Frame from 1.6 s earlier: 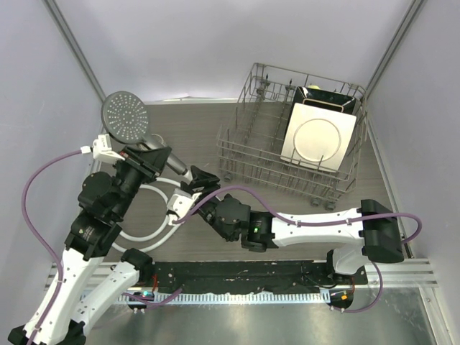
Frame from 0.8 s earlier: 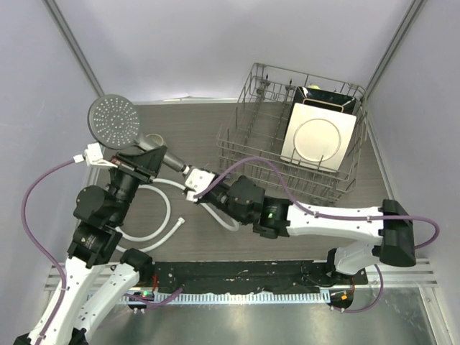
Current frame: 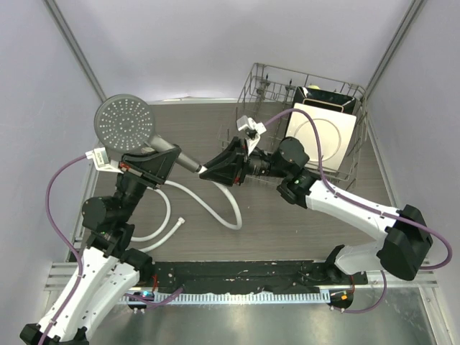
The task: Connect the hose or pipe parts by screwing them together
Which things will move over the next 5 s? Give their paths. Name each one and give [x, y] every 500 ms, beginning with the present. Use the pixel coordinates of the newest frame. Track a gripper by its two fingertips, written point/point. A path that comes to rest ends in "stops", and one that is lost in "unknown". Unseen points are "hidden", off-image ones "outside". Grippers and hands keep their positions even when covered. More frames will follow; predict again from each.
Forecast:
gray shower head: [135, 132] [139, 128] [143, 124] [145, 121] [138, 123] [133, 126] [129, 128] [134, 129] [144, 126] [152, 123] [157, 120]
robot's left gripper: [178, 146]/[180, 148] [184, 142]/[185, 145] [191, 151]/[194, 153] [172, 143]/[176, 141] [164, 145]/[168, 143] [163, 146]/[166, 144] [162, 147]/[166, 145] [170, 147]/[173, 147] [182, 141]/[184, 143] [191, 148]/[193, 149] [181, 143]/[185, 142]
robot's right gripper: [201, 172]/[201, 167] [206, 167]/[205, 165] [219, 142]/[219, 132] [193, 172]/[208, 152] [186, 187]/[199, 168] [185, 179]/[193, 167] [185, 172]/[188, 168] [191, 174]/[194, 168] [202, 169]/[202, 166] [211, 155]/[210, 147] [194, 170]/[208, 150]

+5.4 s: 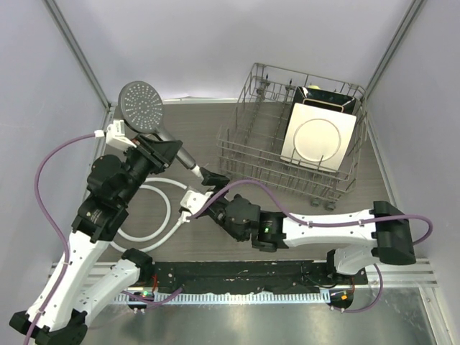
gray shower head: [150, 119] [141, 124] [135, 126] [140, 126] [143, 128] [144, 125] [147, 125] [137, 127] [138, 133] [144, 133] [149, 130]
robot's left gripper: [175, 143]/[179, 141] [170, 147]/[173, 144] [168, 147]/[171, 145] [174, 144]/[177, 143] [177, 145]/[179, 145] [173, 146]/[177, 144] [172, 147]/[176, 145] [168, 149]/[172, 147] [171, 151]/[174, 150] [178, 149]/[181, 149] [178, 150]/[181, 149]
robot's right gripper: [188, 188]/[200, 168] [193, 173]/[196, 169] [191, 172]/[195, 166] [195, 172]/[198, 167] [198, 172]/[200, 164] [197, 164]/[212, 144] [185, 185]/[201, 161] [190, 174]/[194, 170] [191, 178]/[194, 171] [199, 177]/[199, 173] [212, 155]/[221, 141]

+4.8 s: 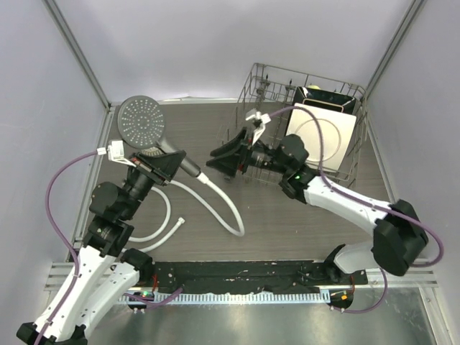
gray shower head: [150, 132] [147, 127] [147, 127] [146, 127] [141, 129] [142, 133] [150, 133] [150, 123] [144, 118] [136, 123] [137, 125]
robot's left gripper: [180, 151]/[183, 150] [172, 148]/[176, 146] [171, 149]/[175, 147] [170, 151]/[174, 148] [168, 151]/[172, 148] [172, 153]/[175, 152] [181, 151]/[184, 151] [176, 143]/[180, 142] [169, 141]/[173, 138] [165, 147]/[169, 144] [169, 144]/[172, 142]
robot's right gripper: [206, 164]/[209, 155] [199, 173]/[219, 147] [188, 183]/[204, 162] [188, 178]/[198, 165] [190, 174]/[193, 171] [191, 180]/[194, 174] [200, 180]/[199, 177] [207, 158]/[219, 144] [189, 187]/[203, 166] [191, 172]/[194, 168] [193, 169]/[197, 163]

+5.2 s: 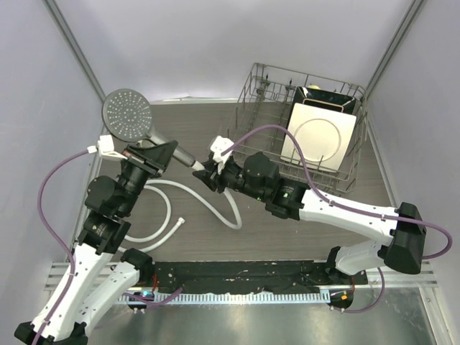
gray shower head: [138, 125] [139, 126] [144, 124] [144, 123] [144, 124] [146, 127] [148, 127] [154, 125] [151, 120] [147, 122] [141, 125]
robot's left gripper: [172, 143]/[175, 142] [175, 142]/[177, 141] [174, 143]/[177, 142] [173, 143]/[176, 141] [169, 146]/[172, 143] [175, 146]/[178, 144] [179, 143]/[181, 143] [183, 144]/[186, 144] [176, 144]/[180, 142] [172, 146]/[176, 143] [169, 147]/[173, 144]
robot's right gripper: [195, 171]/[198, 165] [197, 171]/[198, 167] [202, 162]/[215, 148] [184, 184]/[200, 162] [192, 169]/[194, 166] [195, 171]/[198, 165] [199, 168]/[199, 166] [210, 151]/[213, 145] [192, 181]/[210, 160] [186, 178]/[196, 164] [189, 168]/[194, 163]

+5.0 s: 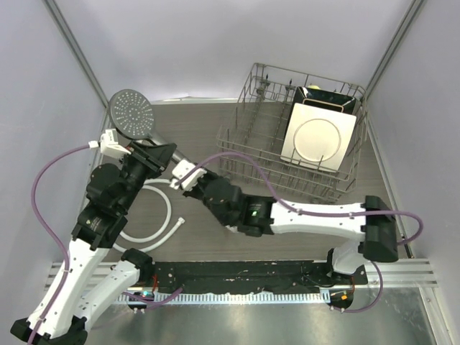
gray shower head: [141, 125] [151, 128] [150, 128] [150, 122] [146, 119] [142, 120] [139, 122] [149, 123] [151, 123] [149, 120] [142, 118]
robot's left gripper: [170, 147]/[174, 145] [183, 146]/[185, 146] [184, 144]/[187, 145] [180, 145]/[184, 145] [172, 142]/[176, 140] [168, 145]/[172, 142] [169, 144]/[172, 141] [183, 144]/[185, 144] [183, 141]/[186, 142] [178, 138]/[182, 136] [168, 140]/[172, 137]
robot's right gripper: [190, 168]/[195, 163] [197, 173]/[200, 168] [200, 172]/[199, 170] [208, 159]/[217, 146] [187, 183]/[203, 162] [191, 173]/[199, 163] [192, 168]/[196, 163] [202, 172]/[203, 168] [204, 165]/[204, 159] [198, 172]/[212, 153] [183, 178]/[198, 160]

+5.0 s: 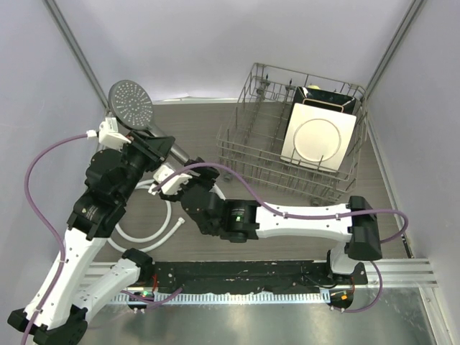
gray shower head: [141, 118] [137, 119] [138, 125] [143, 128] [135, 128] [139, 125] [143, 122] [145, 123] [147, 123] [152, 120] [159, 119]
robot's left gripper: [166, 140]/[170, 137] [164, 142]/[168, 138] [171, 143]/[173, 141] [178, 145]/[181, 145] [177, 142]/[179, 143] [176, 140]/[180, 138] [169, 141]/[173, 139] [167, 150]/[170, 147] [183, 143]/[185, 144] [189, 137]/[191, 140] [185, 138]/[189, 139]
robot's right gripper: [182, 176]/[197, 159] [190, 167]/[194, 162] [193, 168]/[197, 162] [197, 173]/[199, 168] [197, 169]/[196, 165] [184, 172]/[198, 153] [187, 179]/[198, 165] [186, 168]/[191, 163] [192, 172]/[194, 167] [199, 171]/[196, 169] [213, 159]/[213, 148]

